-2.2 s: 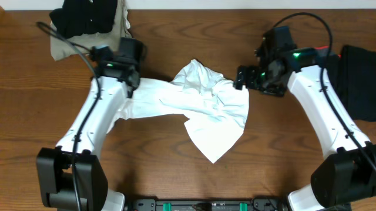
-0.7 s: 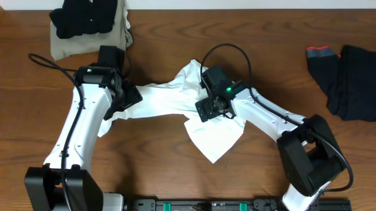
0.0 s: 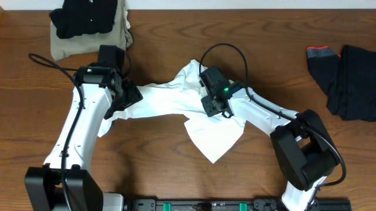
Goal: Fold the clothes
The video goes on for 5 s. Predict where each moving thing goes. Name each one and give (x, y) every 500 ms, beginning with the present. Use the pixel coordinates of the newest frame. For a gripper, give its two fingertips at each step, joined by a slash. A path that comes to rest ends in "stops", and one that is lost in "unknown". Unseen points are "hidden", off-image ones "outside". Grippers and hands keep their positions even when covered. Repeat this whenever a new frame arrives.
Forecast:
white t-shirt: (192, 107) (194, 105) (199, 101) (212, 93) (215, 91) stops
robot's left gripper: (113, 110)/(134, 98) (114, 108)/(134, 97) (112, 101)/(133, 91) (113, 99)/(134, 89) (125, 106)/(137, 101) (141, 110)/(142, 110) (141, 107)/(141, 107) (134, 105)/(135, 105) (135, 114)/(135, 114) stops
robot's right gripper: (209, 106)/(219, 102) (220, 89)/(220, 89) (248, 59)/(248, 59) (263, 42)/(292, 45) (260, 71)/(282, 74) (233, 111)/(233, 111) (223, 123)/(223, 123) (224, 126)/(224, 126) (225, 127)/(225, 127) (227, 126)/(227, 126) (231, 132)/(231, 132)

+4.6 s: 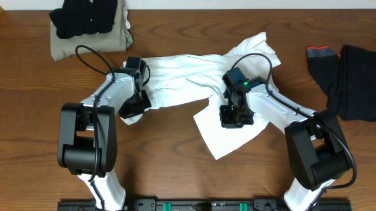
white t-shirt: (215, 91) (215, 91) (215, 90) (224, 91) (230, 92) (231, 92) (231, 92) (227, 95) (211, 100) (201, 102) (201, 102)
robot's left gripper: (135, 114)/(135, 114) (133, 117)/(134, 117) (114, 125)/(115, 125) (105, 128)/(106, 127) (136, 114)/(137, 114) (166, 113)/(166, 113) (159, 110)/(159, 110) (157, 114)/(158, 114) (129, 122)/(129, 122) (124, 123)/(125, 123) (124, 123)/(125, 123)
robot's right gripper: (227, 127)/(227, 127) (234, 133)/(234, 133) (257, 130)/(257, 130) (274, 127)/(274, 127) (290, 121)/(290, 121) (287, 121)/(287, 121) (287, 121)/(287, 121) (287, 121)/(287, 121) (287, 118)/(287, 118) (285, 113)/(285, 113) (254, 116)/(254, 116)

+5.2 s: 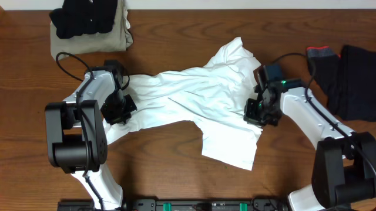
white t-shirt: (201, 102) (201, 102) (202, 104) (204, 106) (211, 111) (215, 114) stops
robot's left gripper: (124, 123)/(125, 123) (124, 123)/(125, 123) (124, 124)/(124, 124) (118, 127)/(123, 125) (121, 140)/(122, 140) (111, 134)/(112, 133) (113, 125)/(130, 114) (122, 119)/(145, 106) (126, 118)/(148, 106) (130, 113)/(144, 106) (131, 113)/(143, 106)
robot's right gripper: (248, 123)/(248, 123) (238, 143)/(238, 143) (240, 144)/(240, 144) (260, 136)/(260, 136) (268, 134)/(268, 134) (291, 126)/(291, 127) (252, 80)/(272, 90) (227, 71)/(244, 78) (228, 74)/(246, 83) (231, 74)/(243, 80) (228, 79)/(243, 87)

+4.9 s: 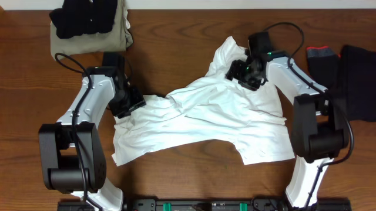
white t-shirt: (215, 114) (215, 114) (215, 113) (217, 112) (219, 111) (219, 111) (219, 111) (216, 104) (210, 97) (205, 92) (205, 93)
robot's left gripper: (131, 113)/(143, 106) (131, 112)/(142, 106) (136, 110)/(136, 110) (133, 104)/(133, 104) (126, 119)/(145, 110) (129, 123)/(149, 116) (138, 117)/(142, 116) (136, 102)/(136, 102) (109, 67)/(109, 67) (85, 72)/(107, 56) (85, 87)/(109, 70)
robot's right gripper: (227, 78)/(242, 85) (231, 78)/(242, 83) (236, 79)/(236, 79) (251, 51)/(251, 51) (253, 48)/(253, 48) (253, 49)/(253, 49) (253, 49)/(253, 49) (257, 46)/(257, 46) (251, 33)/(251, 33) (242, 37)/(261, 42) (275, 35)/(306, 45)

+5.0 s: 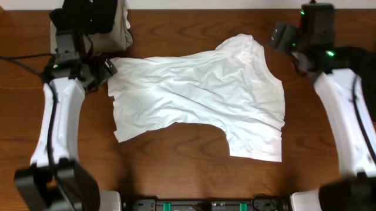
robot's left gripper: (85, 87)/(109, 70) (99, 126)/(123, 106) (117, 151)/(137, 130) (122, 149)/(140, 128) (120, 151)/(137, 130) (115, 152)/(133, 131) stops
robot's right gripper: (275, 35)/(306, 45) (272, 95)/(303, 108) (262, 126)/(289, 142) (260, 131)/(285, 148) (259, 129)/(285, 146) (259, 129)/(284, 146) (258, 125)/(284, 142) (269, 118)/(294, 136) (268, 116)/(291, 130) (267, 115)/(290, 128) (265, 122)/(288, 134)

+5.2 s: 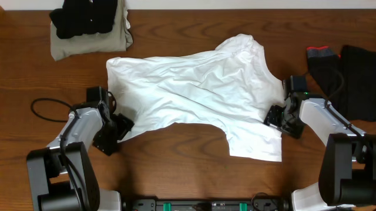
white t-shirt: (205, 93) (204, 95) (204, 95) (203, 95) (202, 101) (203, 112) (207, 115) (211, 108) (209, 97) (210, 55) (218, 11)
robot's left gripper: (115, 149)/(129, 131) (122, 137)/(123, 136) (123, 136)/(123, 136) (122, 135)/(122, 134) (118, 134)/(118, 133) (107, 111)/(108, 111) (72, 94)/(73, 94) (67, 87)/(68, 87) (62, 73)/(64, 73) outside outside
robot's right gripper: (268, 124)/(286, 132) (275, 128)/(277, 129) (271, 124)/(271, 124) (269, 119)/(269, 119) (278, 109)/(278, 109) (303, 88)/(303, 88) (342, 67)/(342, 67) (364, 62)/(364, 62) (368, 51)/(368, 51) outside outside

